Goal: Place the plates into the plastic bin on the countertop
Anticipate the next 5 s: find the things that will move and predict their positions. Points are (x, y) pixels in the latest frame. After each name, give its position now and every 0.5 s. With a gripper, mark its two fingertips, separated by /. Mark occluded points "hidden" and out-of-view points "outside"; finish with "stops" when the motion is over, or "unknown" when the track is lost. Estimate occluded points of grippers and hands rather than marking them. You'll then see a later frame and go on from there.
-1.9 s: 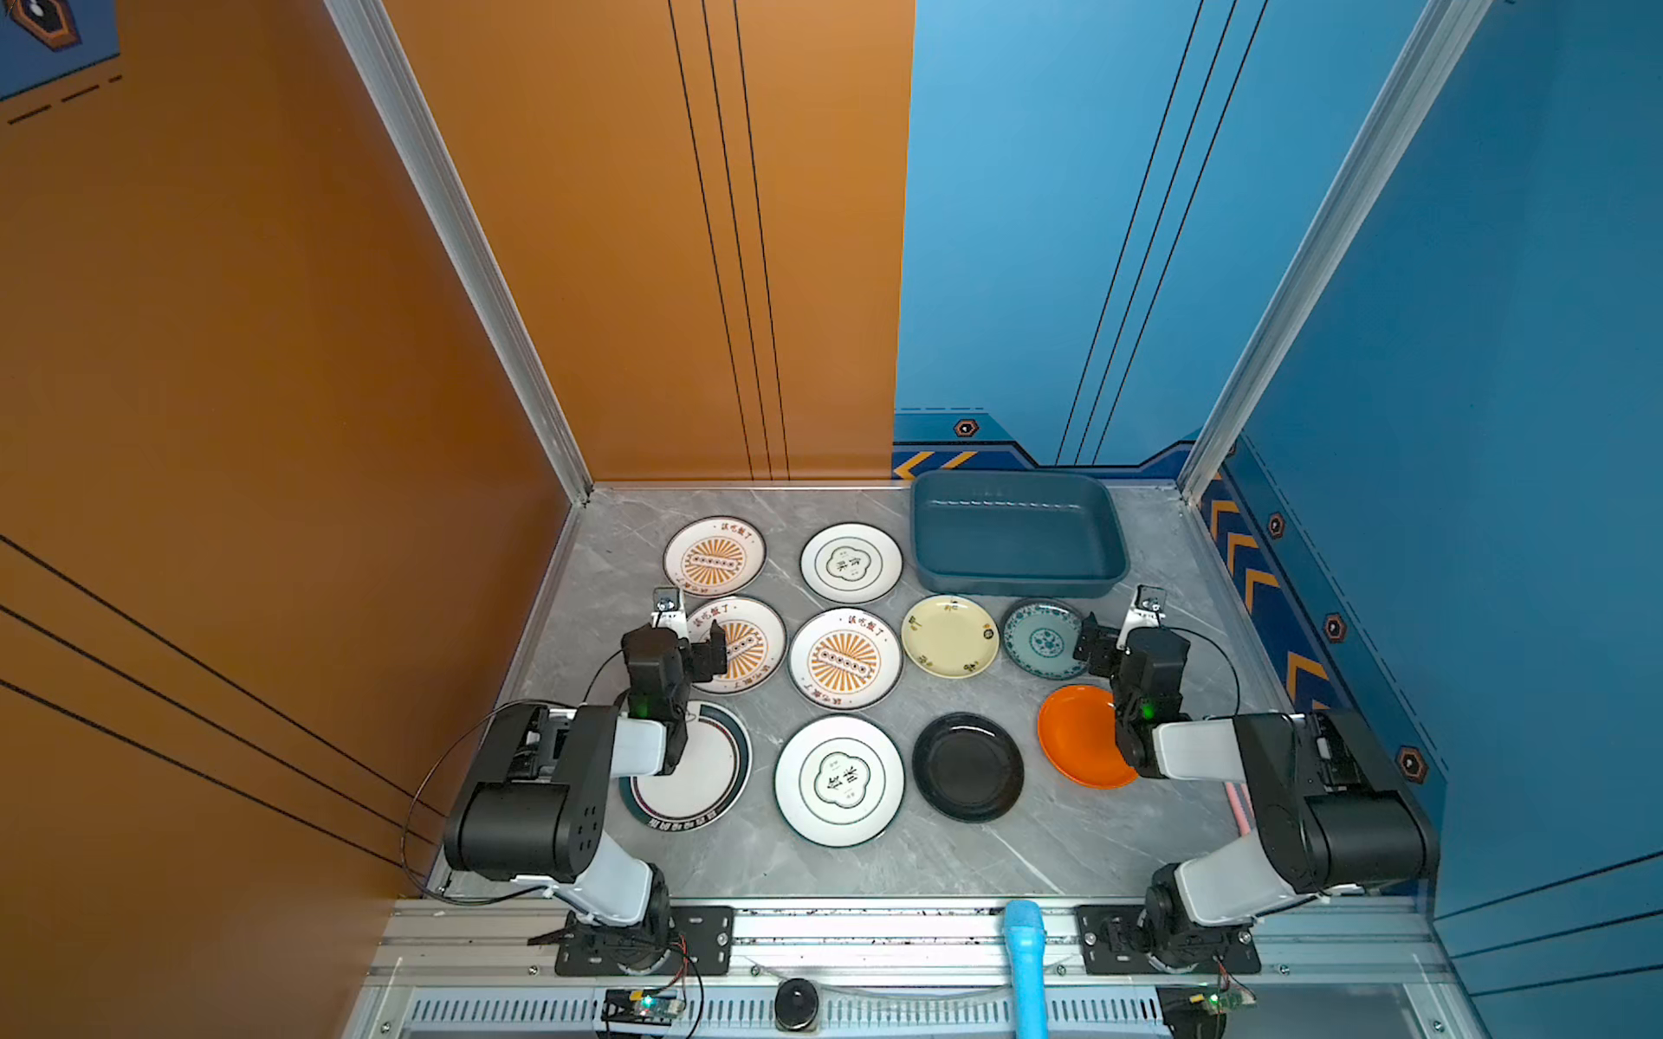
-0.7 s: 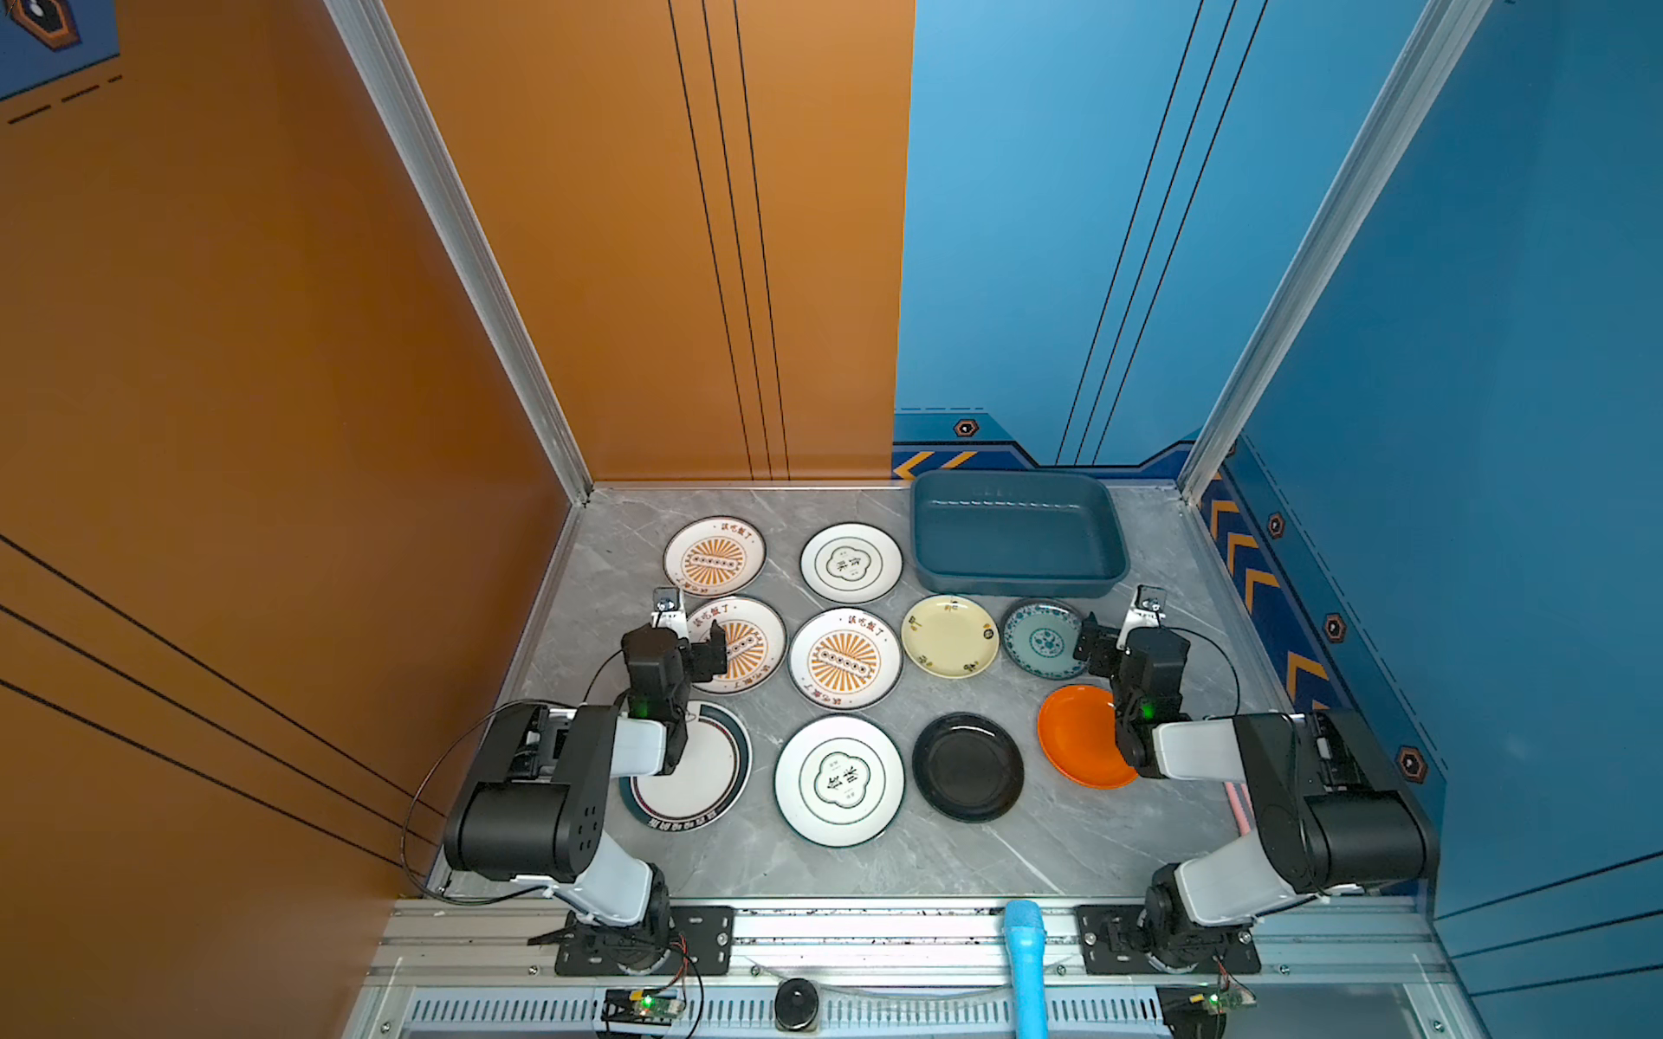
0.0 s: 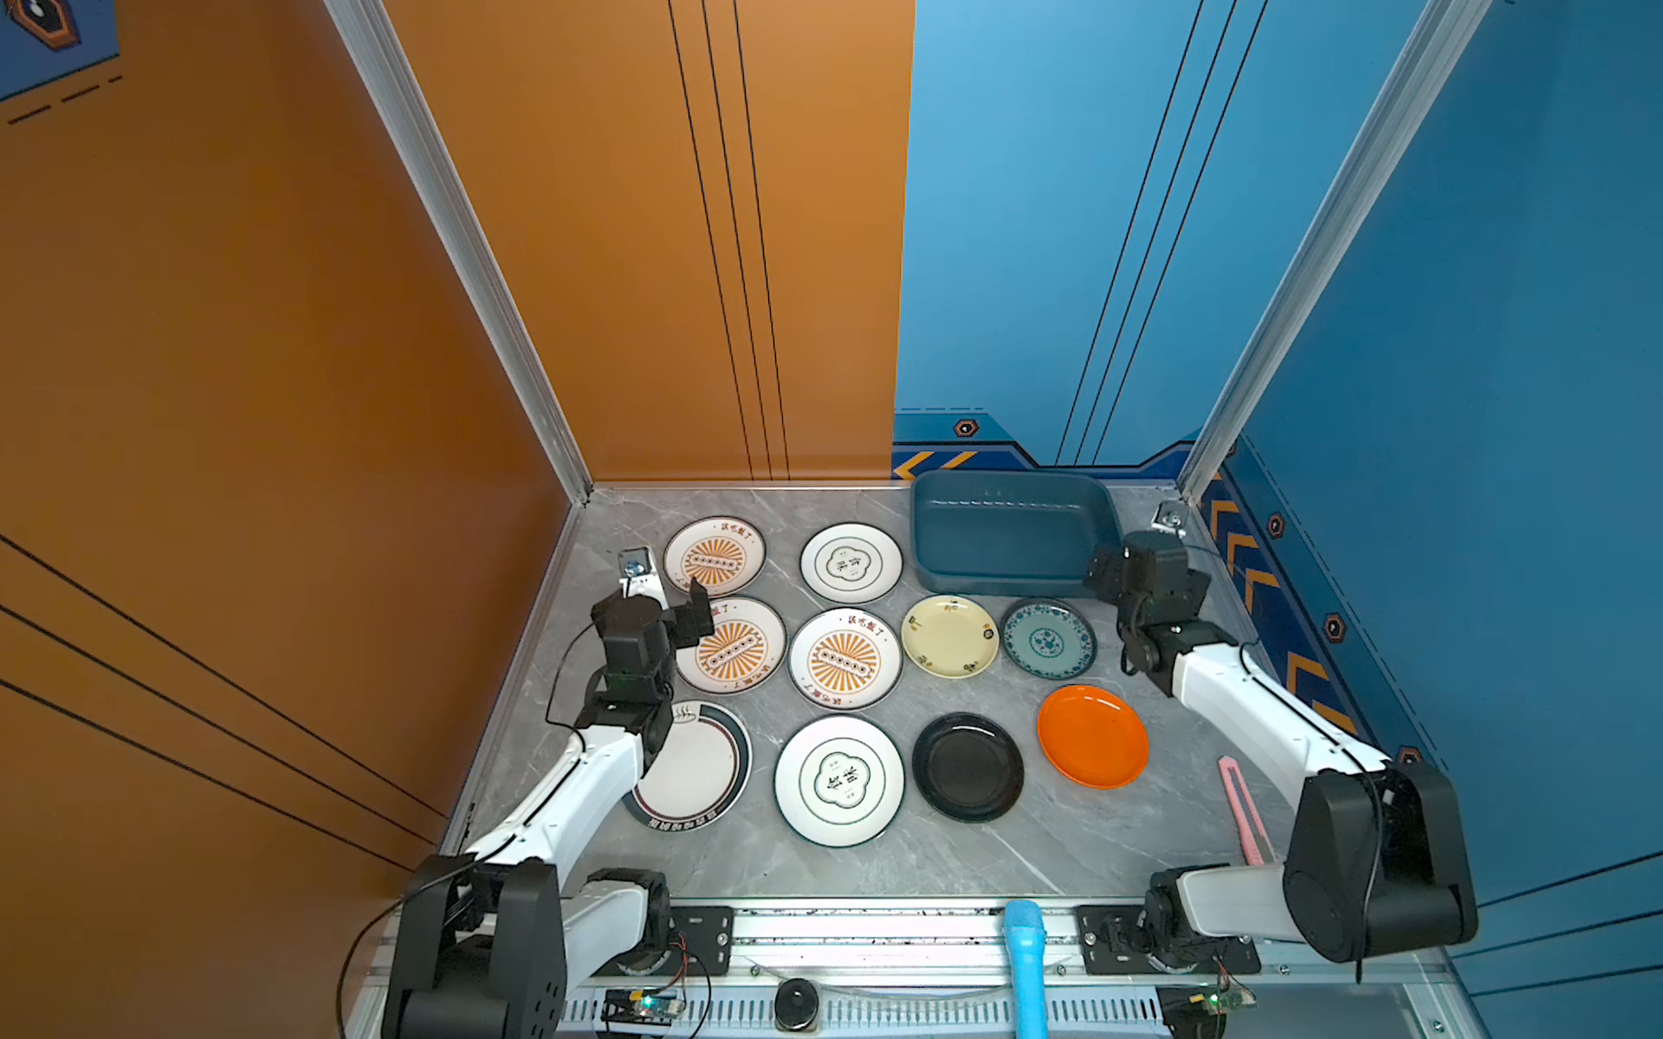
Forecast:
robot's left gripper: (626, 592)/(694, 582) (611, 593)/(671, 556) (639, 646)/(683, 598) (648, 669)/(685, 627) (666, 679)/(696, 648) (675, 679)/(695, 658) (678, 674)/(692, 659) (682, 668)/(687, 663) (685, 663)/(688, 660) (673, 667)/(674, 665) (657, 643)/(659, 641)
robot's right gripper: (1109, 551)/(1178, 571) (1100, 482)/(1162, 514) (1075, 496)/(1133, 528) (1057, 502)/(1108, 532) (1055, 493)/(1103, 523) (1055, 496)/(1103, 525) (1052, 490)/(1100, 519) (1050, 490)/(1098, 519) (1049, 491)/(1097, 520) (1040, 492)/(1087, 520) (1007, 471)/(1050, 497)

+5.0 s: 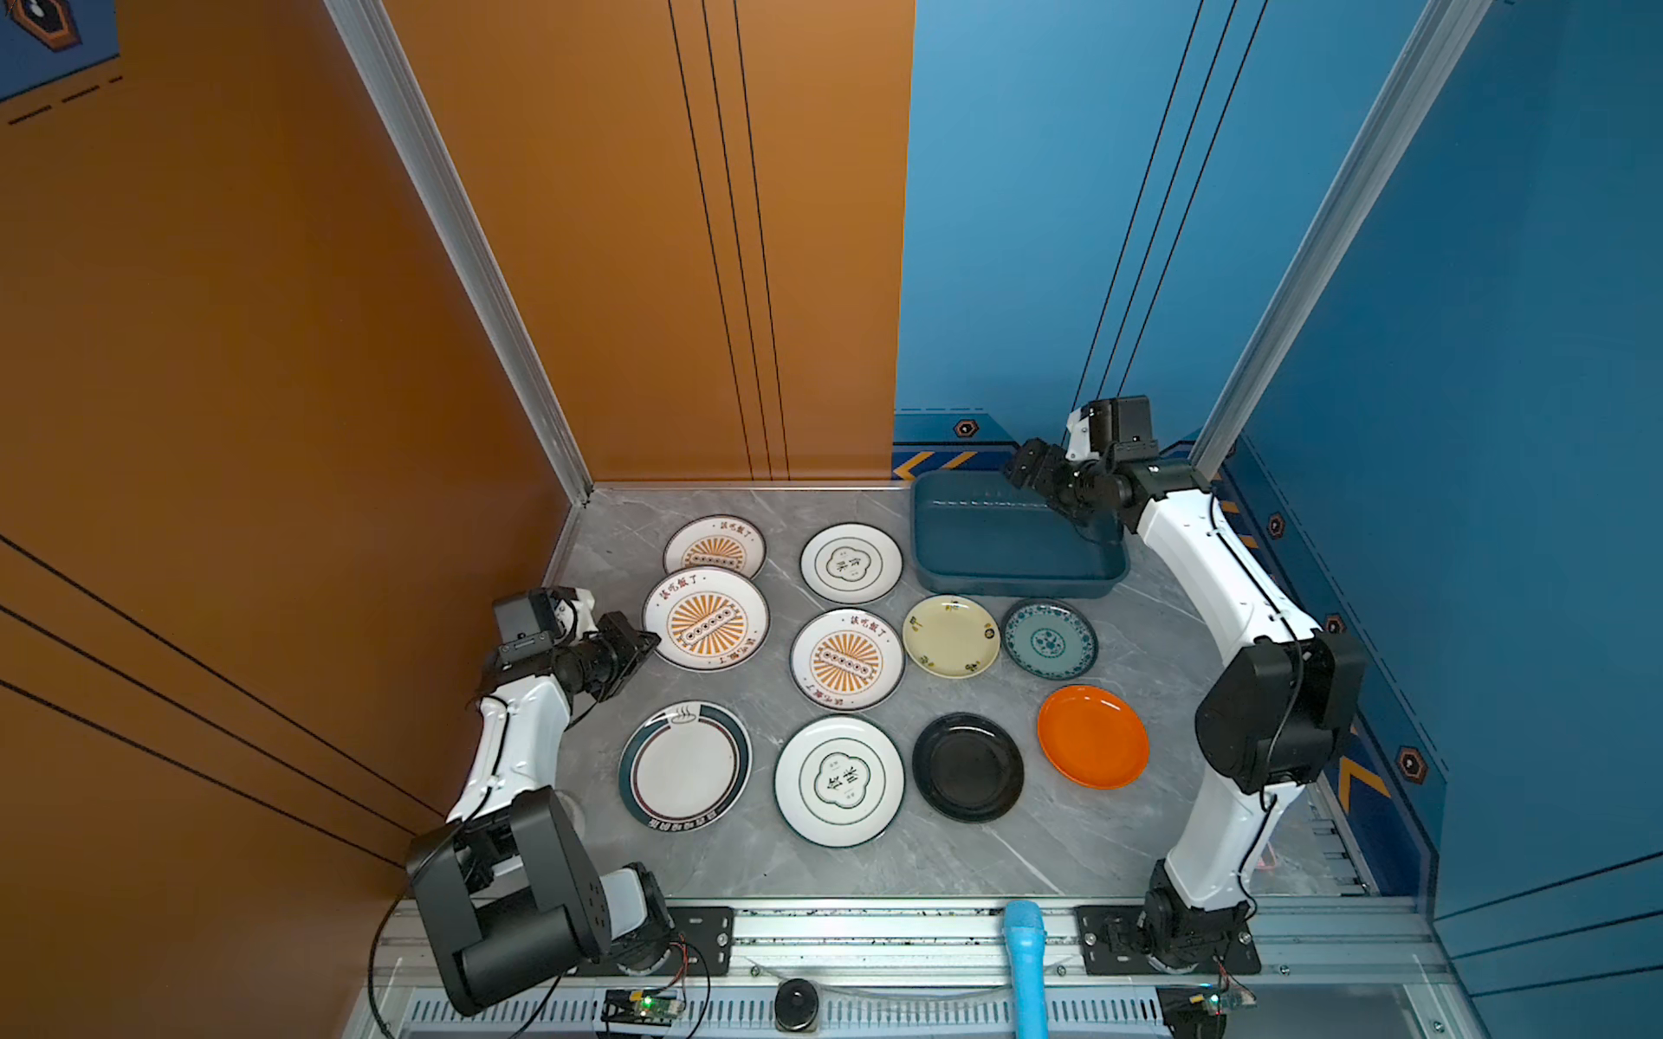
white plate with orange sunburst: (707, 618) (777, 538) (860, 507) (886, 507) (892, 499) (903, 497) (914, 496) (923, 493) (975, 491) (989, 520) (988, 531)
robot's left gripper: (657, 640)/(658, 638) (729, 559)/(730, 557) (817, 521)/(819, 519) (836, 516)/(837, 514) (839, 509)/(841, 507) (851, 502)/(852, 500) (865, 508)/(867, 507) (866, 515)/(872, 508) (853, 526)/(886, 492) (816, 543)/(856, 510) (785, 570)/(829, 537)
robot's right gripper: (1002, 469)/(1045, 495) (933, 462)/(963, 488) (908, 479)/(932, 501) (913, 486)/(938, 508) (952, 474)/(977, 496) (935, 492)/(952, 508) (939, 503)/(944, 508) (946, 497)/(949, 500) (1001, 492)/(1003, 494) (1017, 525)/(1019, 528) (1012, 533)/(1014, 536)

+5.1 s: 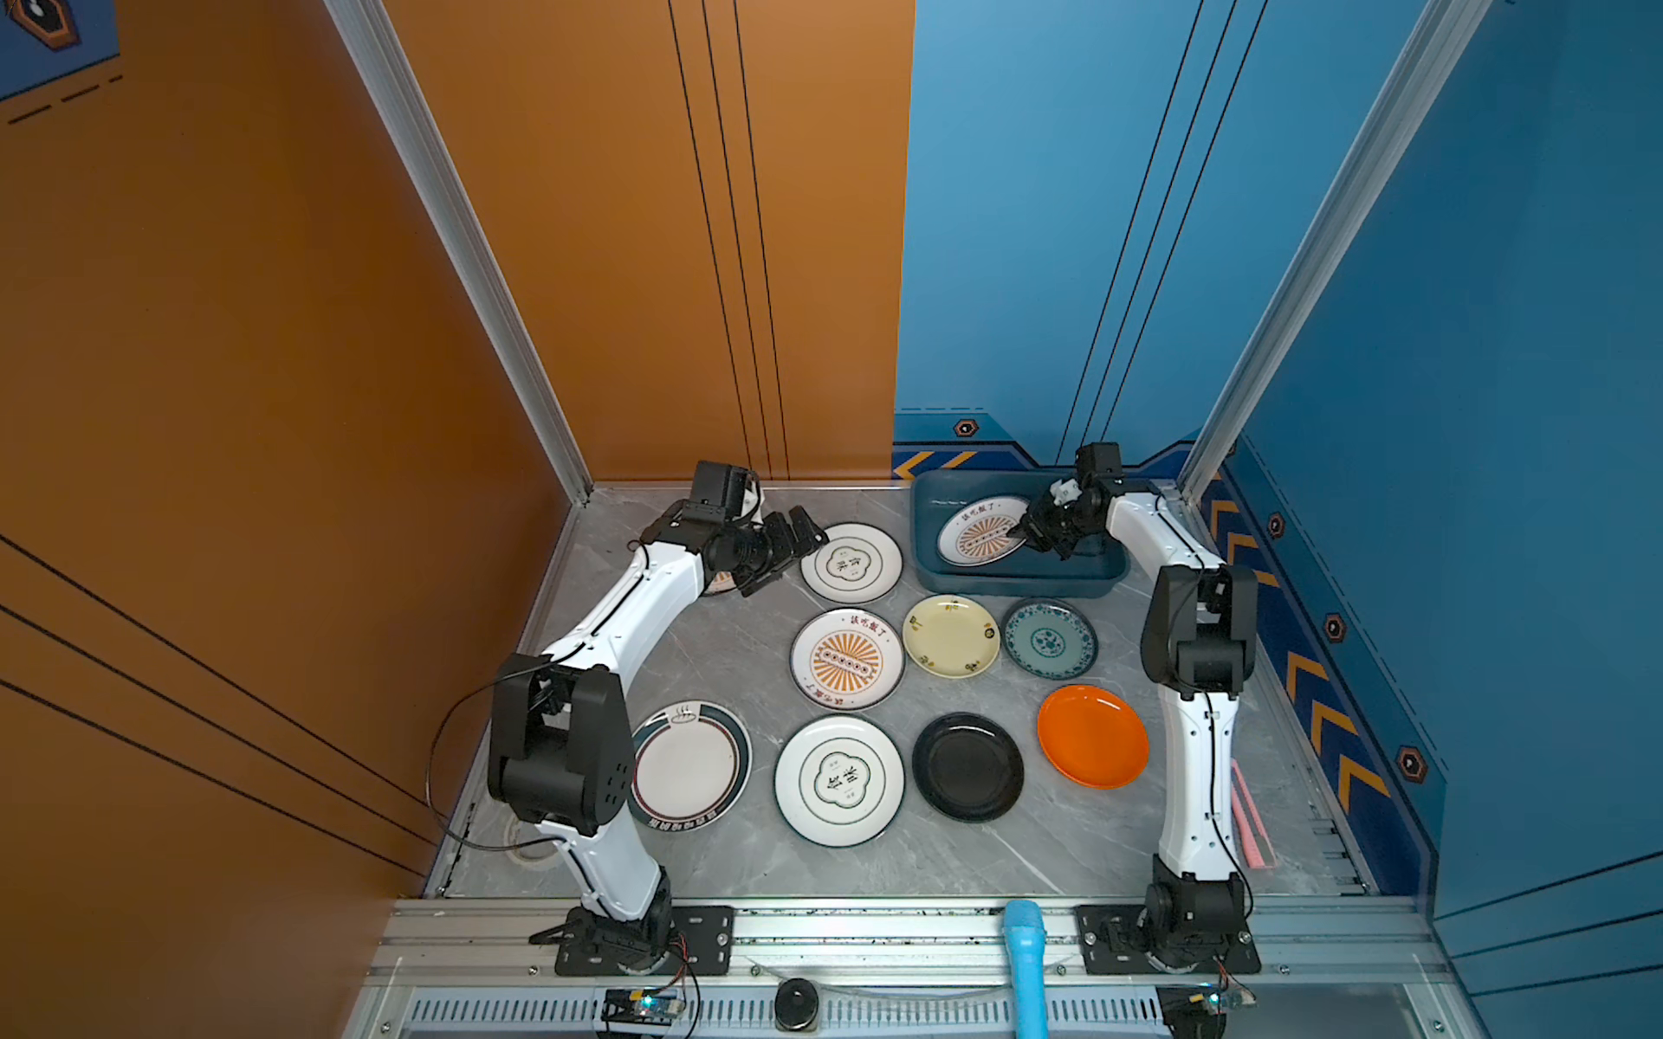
white plate with black emblem: (850, 561) (850, 561) (850, 561) (850, 561) (850, 561) (851, 561) (854, 561) (857, 561) (852, 561) (821, 552) (834, 519)
robot's left gripper: (782, 571)/(828, 540) (776, 590)/(827, 562) (770, 597)/(819, 569) (770, 608)/(818, 581) (773, 614)/(816, 587) (791, 595)/(819, 571) (811, 584)/(824, 572) (818, 581)/(822, 578) (811, 575)/(812, 573) (778, 562)/(780, 560) (789, 535)/(790, 533)
robot's right gripper: (1010, 534)/(1012, 537) (1001, 533)/(1006, 539) (991, 531)/(1007, 550) (1013, 541)/(1036, 558) (1050, 491)/(1075, 508) (1077, 519)/(1103, 536) (1086, 519)/(1111, 537) (1088, 522)/(1113, 540) (1080, 516)/(1104, 534) (1027, 496)/(1049, 513) (962, 475)/(976, 493)

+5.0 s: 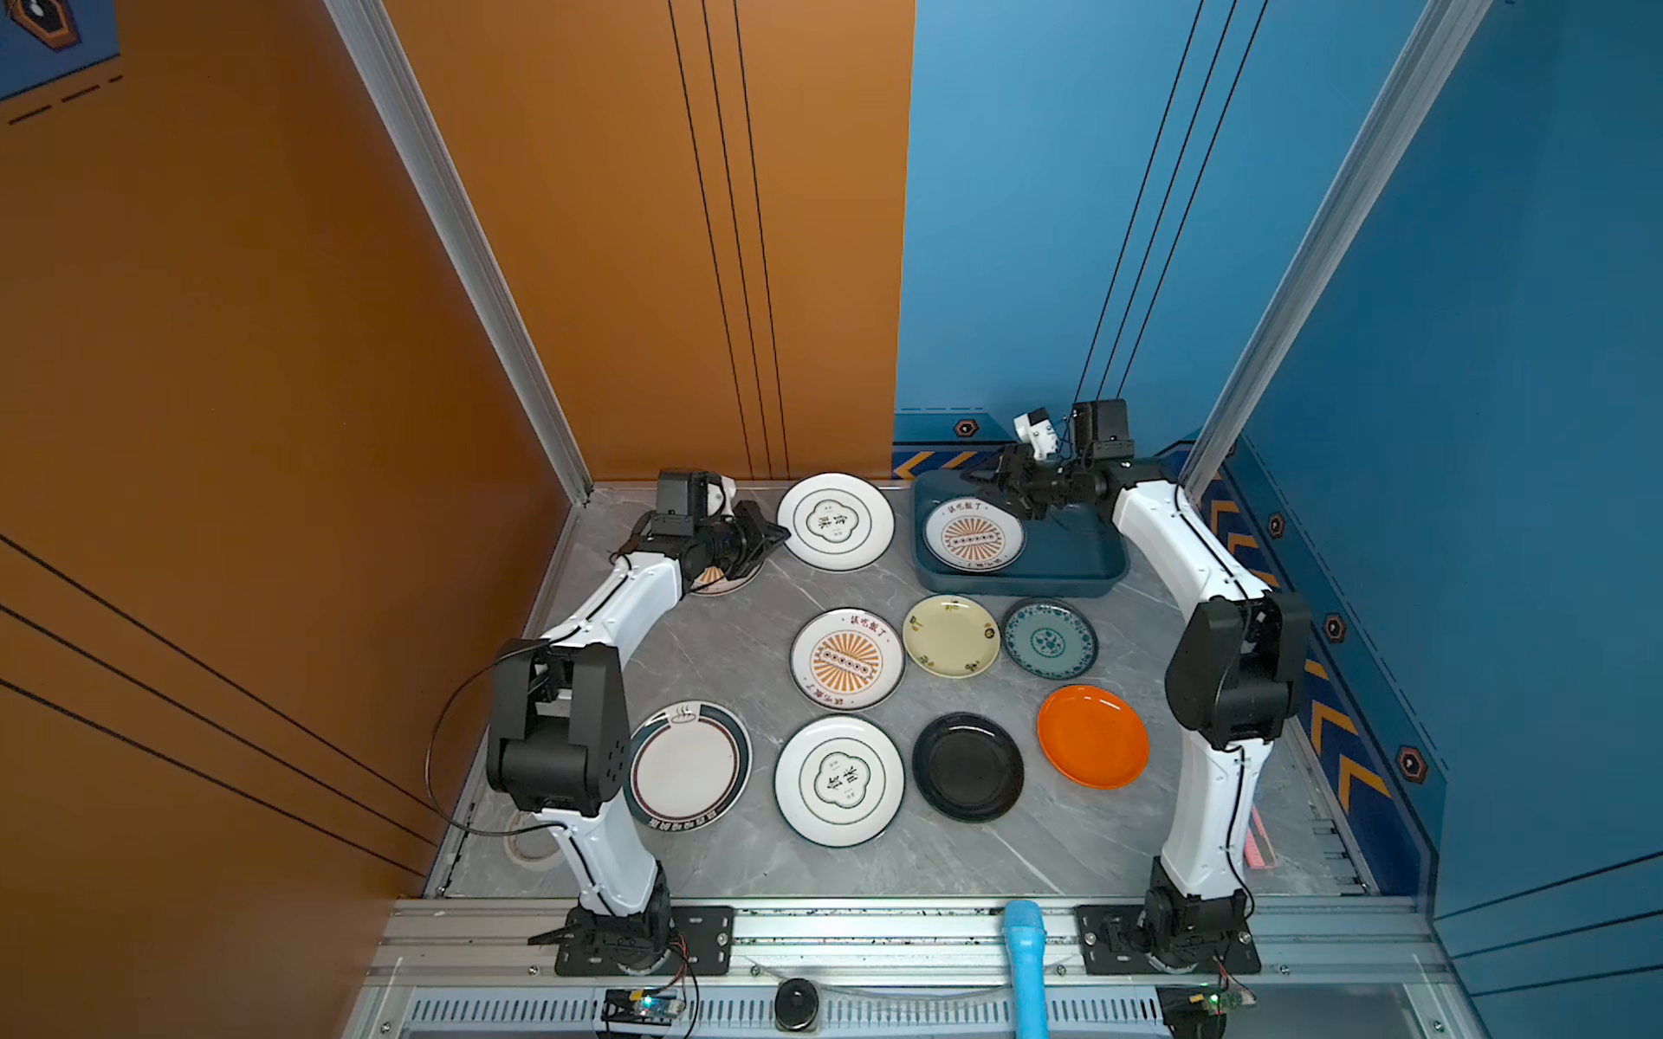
white plate with black emblem: (834, 519) (873, 501) (899, 496) (912, 488) (930, 488) (974, 486) (989, 517) (988, 529) stops
robot's left gripper: (789, 535)/(790, 533) (823, 515)/(825, 513) (852, 508)/(853, 507) (863, 504)/(864, 502) (860, 508)/(874, 492) (817, 530)/(854, 496) (766, 576)/(810, 542) (748, 586)/(793, 550) stops
robot's right gripper: (962, 475)/(977, 493) (933, 489)/(946, 506) (931, 492)/(942, 506) (938, 499)/(940, 502) (940, 500)/(942, 502) (990, 496)/(992, 499) (1013, 529)/(1015, 531) (1009, 536)/(1011, 538) (1004, 534)/(1009, 541) (997, 542)/(1011, 557) (1003, 540)/(1020, 557)

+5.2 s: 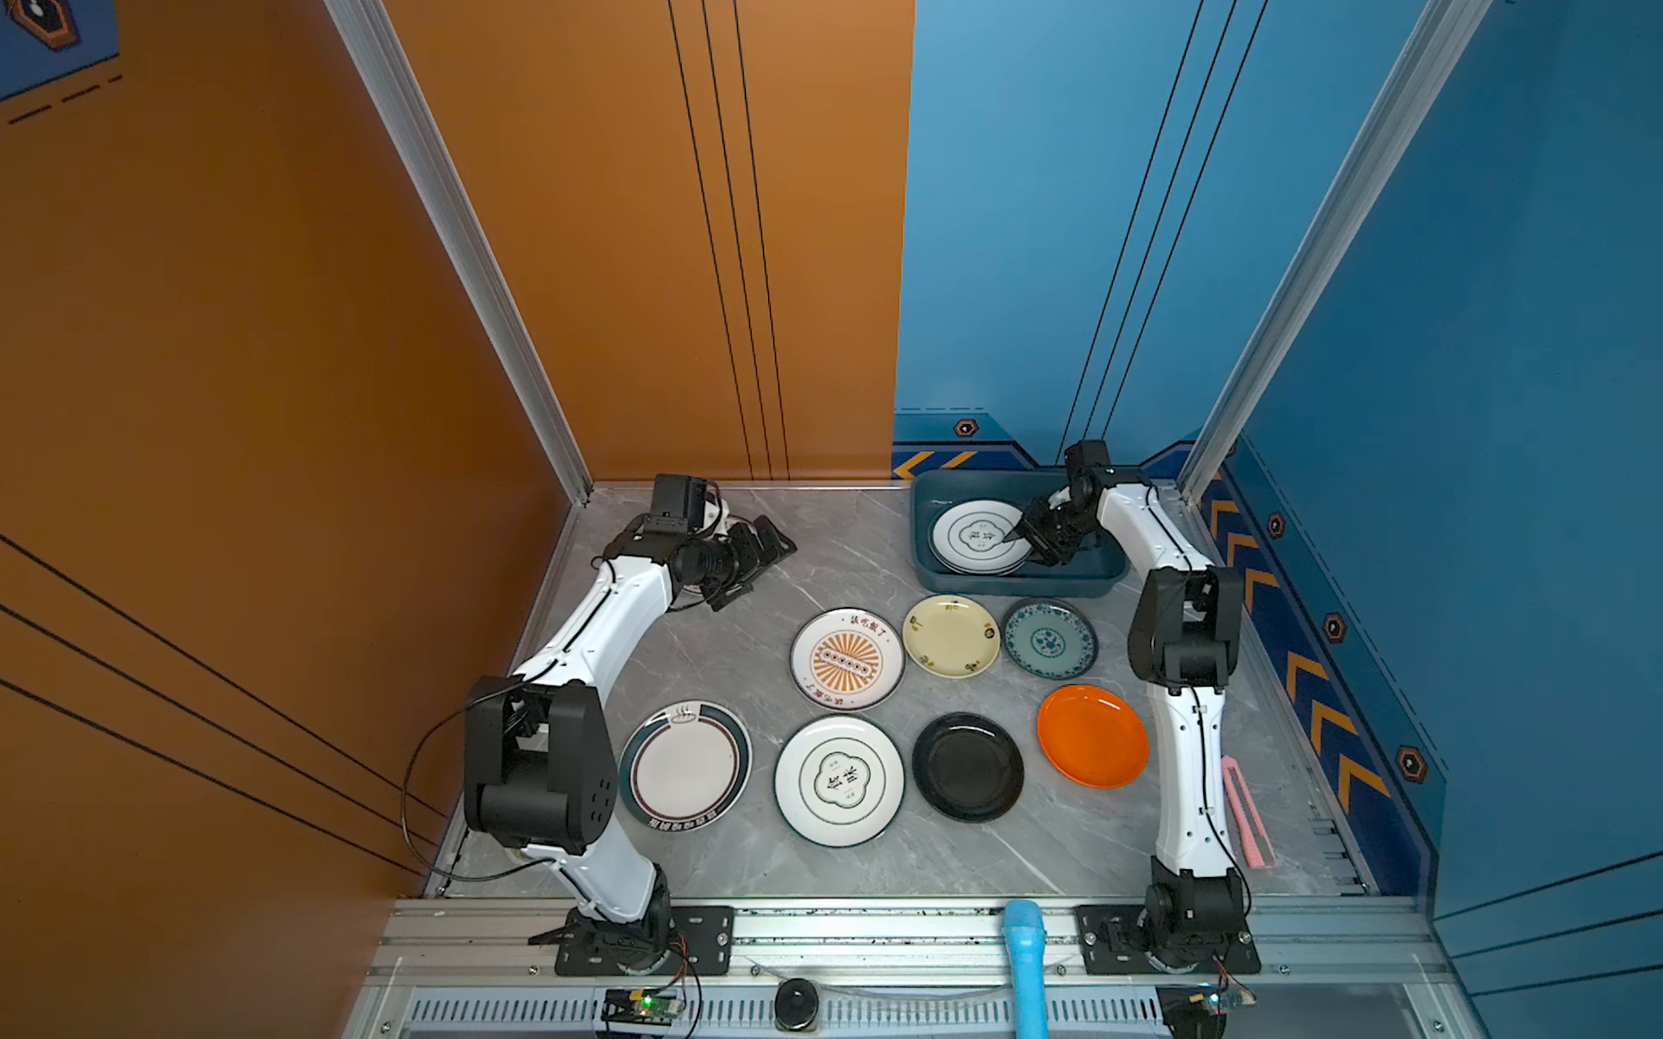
white plate with orange sunburst: (844, 657) (844, 657) (844, 657) (844, 657) (844, 657) (844, 657) (845, 657) (849, 657) (857, 655) (838, 659) (805, 635)
robot's left gripper: (751, 584)/(793, 548) (751, 583)/(794, 549) (754, 587)/(797, 556) (763, 614)/(808, 590) (775, 662)/(822, 641) (777, 695)/(821, 673) (793, 690)/(816, 677) (800, 684)/(814, 675) (809, 672)/(813, 669) (788, 677)/(791, 675) (751, 653)/(753, 651)
robot's right gripper: (1006, 540)/(1022, 557) (1016, 535)/(1032, 552) (1028, 538)/(1046, 554) (1039, 498)/(1062, 519) (1051, 475)/(1081, 502) (1053, 485)/(1082, 511) (1057, 483)/(1086, 508) (1062, 482)/(1091, 508) (1063, 483)/(1092, 510) (1062, 490)/(1091, 516) (1050, 484)/(1077, 510)

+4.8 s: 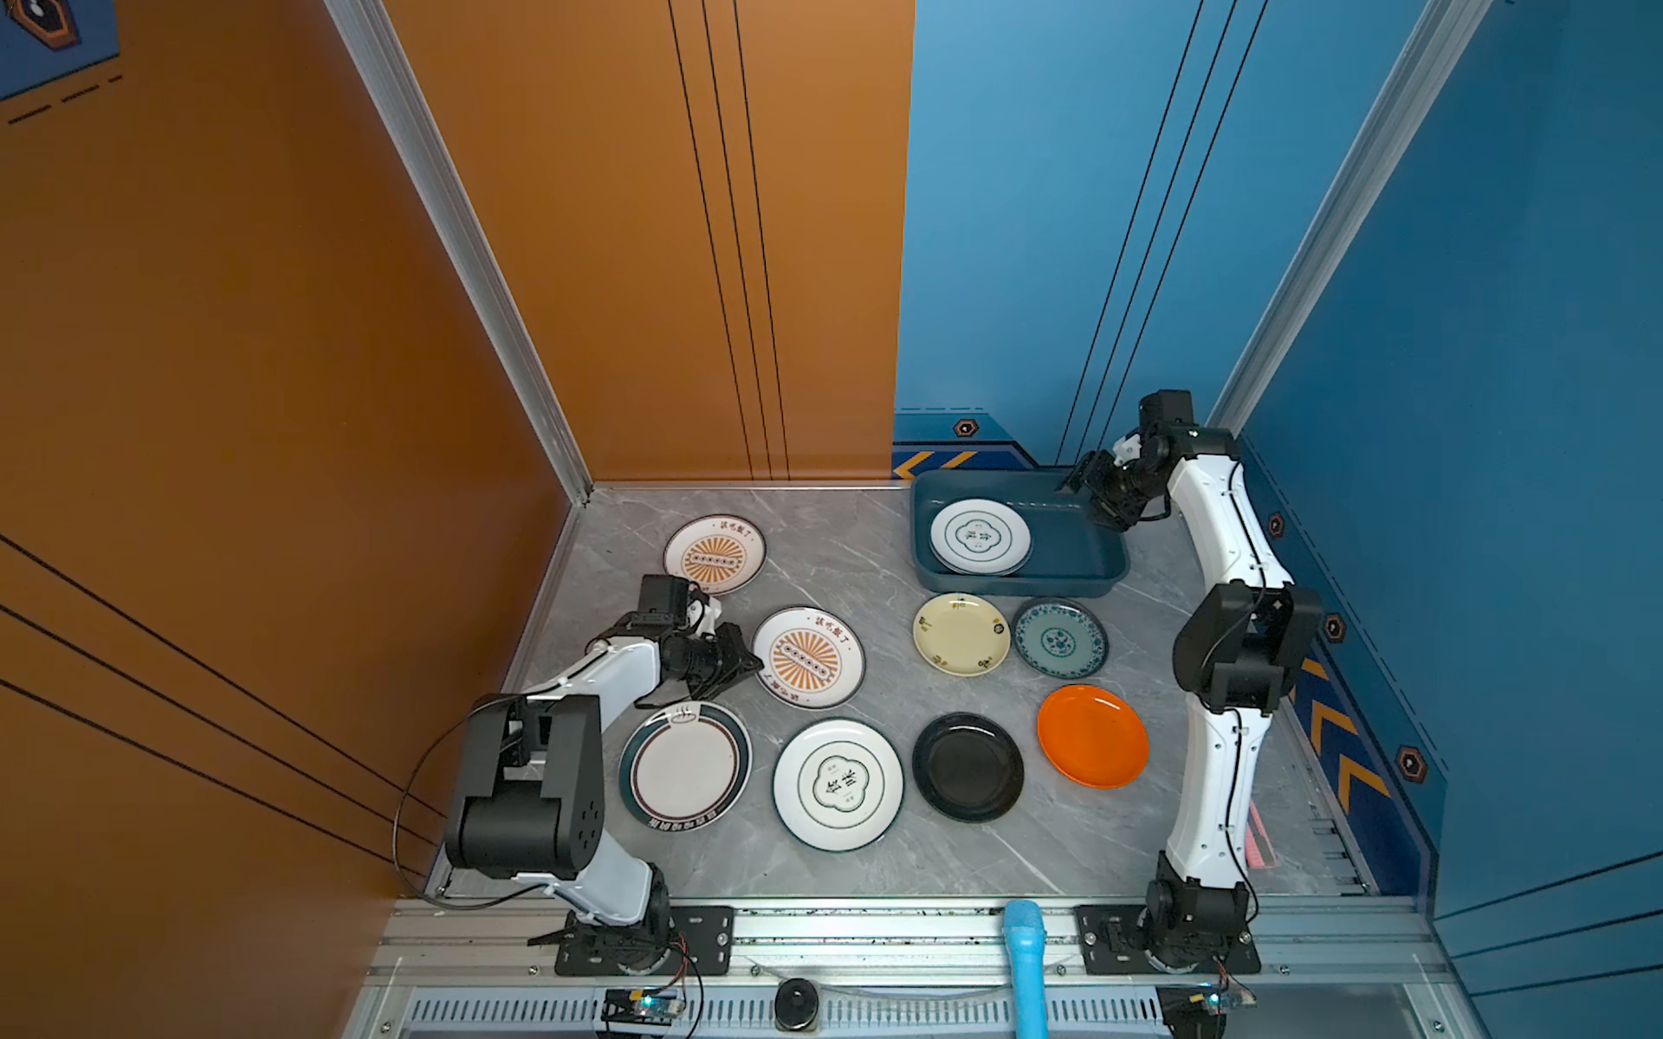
white plate with orange sunburst: (808, 657) (798, 592) (833, 522) (893, 496) (935, 488) (944, 486) (954, 488) (1008, 488) (1003, 522) (995, 527) (987, 532)
robot's left gripper: (760, 667)/(762, 666) (749, 609)/(751, 607) (790, 541)/(792, 539) (857, 510)/(859, 508) (888, 503)/(889, 502) (891, 504)/(892, 503) (882, 521)/(901, 501) (844, 532)/(880, 499) (800, 584)/(845, 553) (778, 600)/(826, 570) (758, 599)/(805, 567)
robot's right gripper: (1057, 490)/(1085, 516) (1033, 470)/(1059, 495) (987, 461)/(1007, 485) (967, 477)/(985, 500) (962, 491)/(972, 504) (969, 494)/(971, 496) (982, 497)/(984, 499) (1036, 499)/(1037, 502) (1032, 530)/(1034, 533) (1018, 542)/(1020, 544) (1013, 540)/(1015, 542)

